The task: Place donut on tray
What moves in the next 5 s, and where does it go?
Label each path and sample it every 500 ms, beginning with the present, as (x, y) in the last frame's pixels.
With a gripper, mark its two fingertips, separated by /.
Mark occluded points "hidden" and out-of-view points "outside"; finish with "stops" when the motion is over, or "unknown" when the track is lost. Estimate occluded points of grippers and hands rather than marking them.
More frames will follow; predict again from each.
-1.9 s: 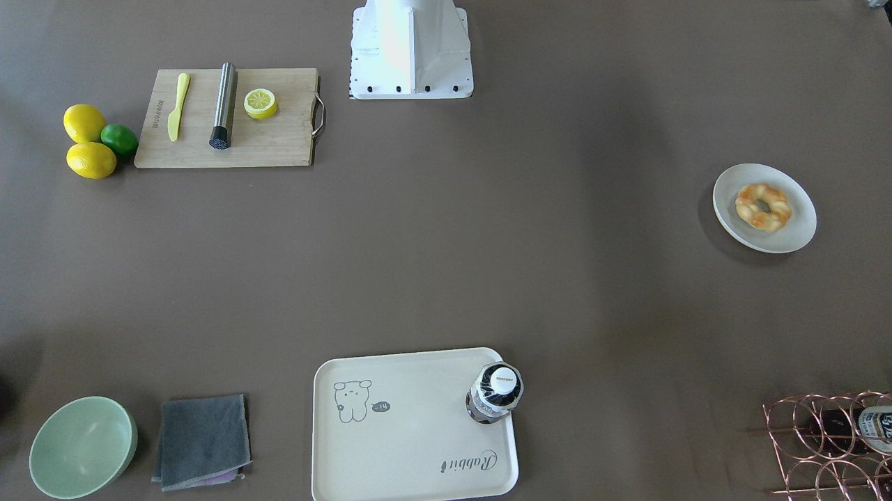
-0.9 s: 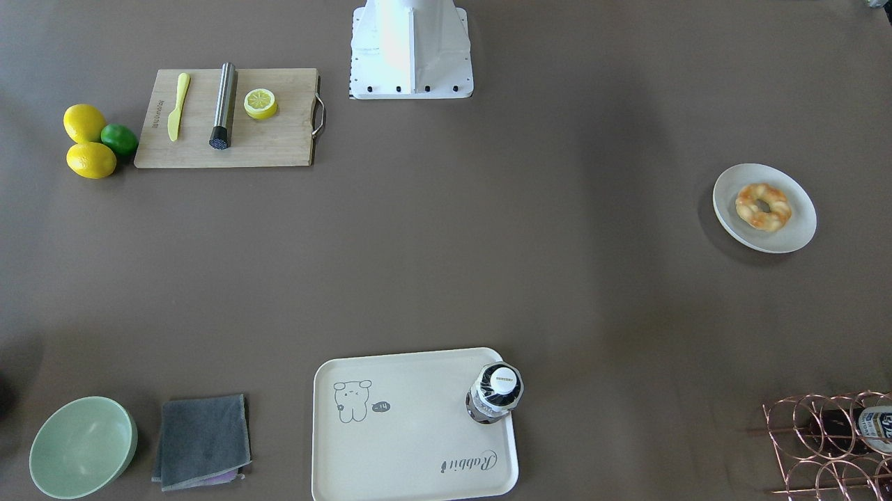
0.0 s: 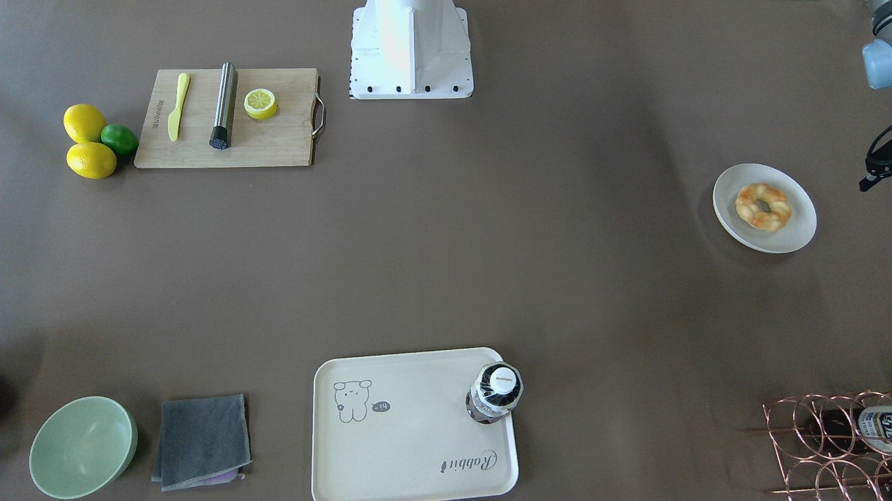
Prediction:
white plate: (764, 209) (764, 209) (764, 209) (757, 208) (736, 205) (714, 202) (663, 194) (561, 177) (459, 160) (410, 151) (384, 147)
golden twisted donut: (762, 207) (762, 207) (762, 207) (756, 206) (734, 203) (713, 200) (664, 192) (567, 176) (471, 161) (424, 152) (399, 147)
robot's left gripper: outside/(863, 188) (853, 218)/(816, 207) (830, 221)/(803, 213) (822, 220)/(800, 213) (811, 218)/(807, 216) (781, 215)/(780, 215) (715, 188)/(714, 187) (609, 165)/(607, 165) (513, 148)/(512, 148) (449, 126)/(447, 127) (430, 126)/(428, 126)
robot's right gripper: outside outside outside outside outside outside outside outside (95, 181)/(56, 187) (208, 168)/(161, 174) (279, 152)/(232, 158)

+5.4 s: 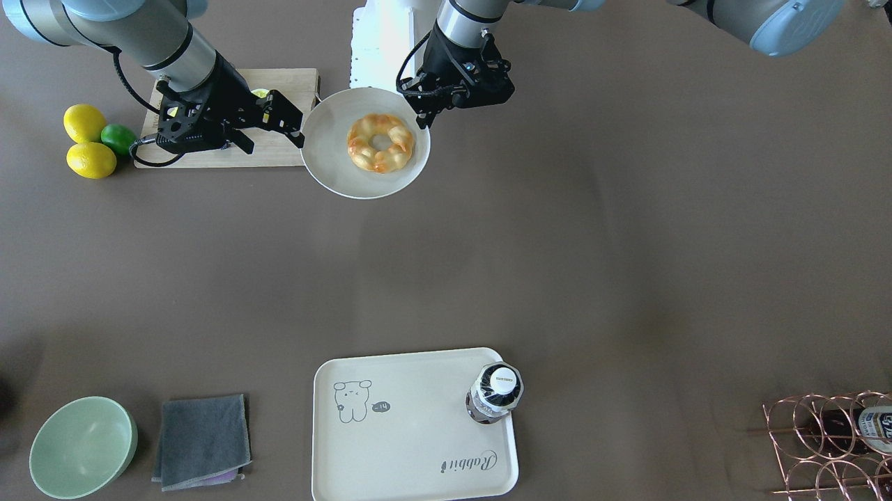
white plate: (365, 143) (364, 143) (363, 143) (362, 144) (354, 151) (347, 158) (346, 215) (349, 300) (352, 385) (370, 408) (386, 426)
golden twisted donut: (381, 143) (379, 143) (378, 143) (376, 144) (369, 151) (362, 158) (362, 216) (365, 303) (368, 391) (384, 415) (399, 434)
robot's left gripper: (423, 126)/(421, 126) (420, 125)/(418, 125) (417, 124)/(416, 124) (417, 123)/(416, 124) (421, 122)/(411, 123) (447, 121)/(405, 127) (467, 120)/(422, 127) (485, 111)/(440, 117) (488, 110)/(444, 116) (497, 109)/(454, 116) (540, 100)/(495, 110)
robot's right gripper: (300, 144)/(253, 150) (310, 138)/(266, 145) (308, 140)/(290, 143) (307, 137)/(305, 138) (308, 136)/(306, 136) (293, 143)/(291, 143) (276, 193)/(274, 192) (285, 279)/(283, 278) (308, 342)/(306, 340) (339, 372)/(338, 370) (354, 371)/(352, 370)

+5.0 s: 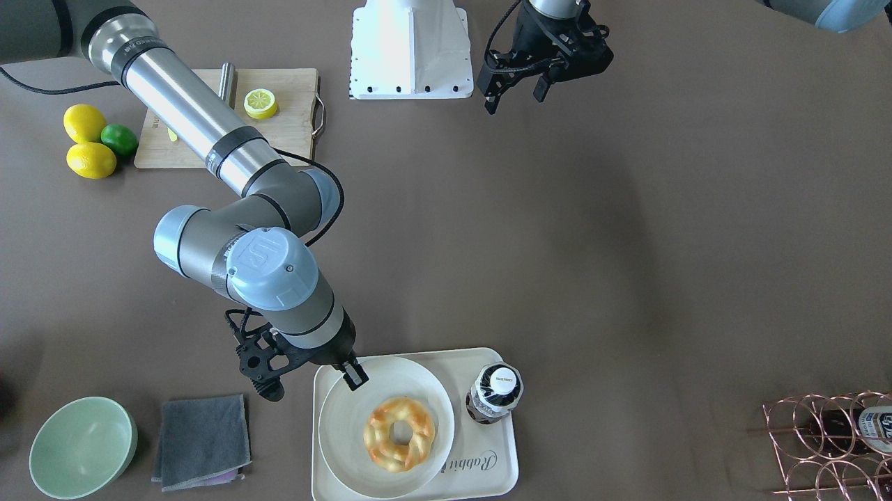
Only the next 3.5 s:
robot's left gripper: (535, 100)/(491, 111) (585, 106)/(536, 115) (635, 121)/(581, 122) (692, 134)/(636, 126) (781, 158)/(722, 146) (850, 155)/(792, 140) outside/(866, 144) outside/(891, 144)
robot's right gripper: (353, 371)/(351, 370) (357, 386)/(341, 364) (270, 371)/(235, 339) (124, 327)/(89, 305) (8, 268)/outside outside outside outside

